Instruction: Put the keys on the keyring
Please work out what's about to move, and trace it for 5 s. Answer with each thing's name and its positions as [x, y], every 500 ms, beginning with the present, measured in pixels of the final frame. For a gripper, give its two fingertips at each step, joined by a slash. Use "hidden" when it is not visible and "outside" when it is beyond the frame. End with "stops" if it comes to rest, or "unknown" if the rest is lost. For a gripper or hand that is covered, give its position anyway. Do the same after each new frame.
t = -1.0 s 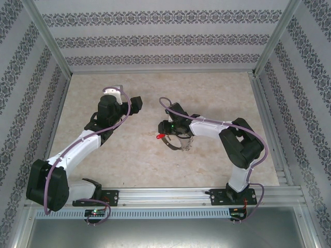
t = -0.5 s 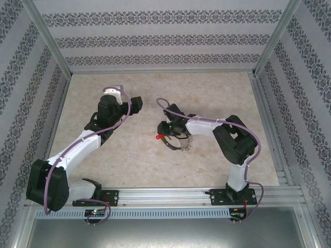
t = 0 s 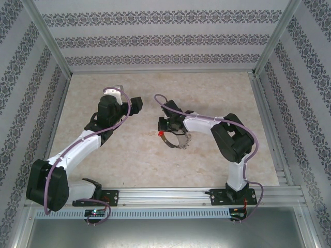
key with red tag: [162, 133] [162, 132] [162, 133] [162, 132] [163, 132] [167, 133] hidden [172, 115] [178, 121] [184, 126] [185, 129]
metal keyring plate with small rings: [176, 137] [176, 137] [176, 137] [176, 137] [177, 136] [178, 131] [170, 122] [162, 118] [164, 124] [167, 130] [166, 134]
robot's left gripper: [121, 99]/[138, 98] [122, 99]/[139, 98] [122, 98]/[139, 97] [122, 100]/[139, 99] [122, 101]/[139, 99] [122, 100]/[139, 98] [133, 103]/[148, 104] [133, 103]/[147, 103] [133, 101]/[148, 101] [136, 102]/[151, 102] [136, 102]/[151, 102]
robot's right gripper: [160, 127]/[161, 127] [159, 125]/[164, 126] [161, 127]/[165, 127] [162, 124]/[167, 126] [162, 126]/[166, 127] [165, 127]/[165, 127] [163, 115]/[164, 115] [165, 109]/[165, 110] [182, 118]/[182, 118] [173, 122]/[181, 124] [178, 128]/[187, 130]

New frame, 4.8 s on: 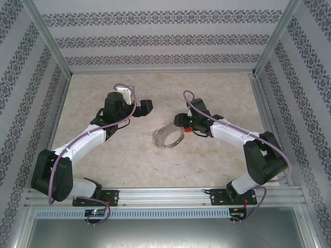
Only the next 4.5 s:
key with red tag: [188, 129] [181, 129] [175, 130] [173, 129] [173, 128] [175, 128] [177, 129] [180, 130] stops
metal keyring plate with small rings: [168, 134] [162, 133] [155, 132] [154, 132] [155, 132] [156, 132] [158, 133] stops
robot's left gripper: [136, 102]/[151, 102] [137, 102]/[152, 102] [137, 101]/[152, 101] [138, 101]/[153, 101] [138, 102]/[153, 102] [135, 101]/[151, 101] [110, 95]/[130, 95] [94, 118]/[113, 118] [96, 116]/[114, 116] [97, 115]/[115, 115]
robot's right gripper: [176, 121]/[185, 123] [172, 135]/[180, 137] [162, 126]/[170, 127] [175, 123]/[182, 123] [175, 129]/[182, 129] [186, 127]/[196, 127] [205, 100]/[223, 103] [222, 109]/[240, 113] [214, 113]/[231, 113] [214, 111]/[232, 112]

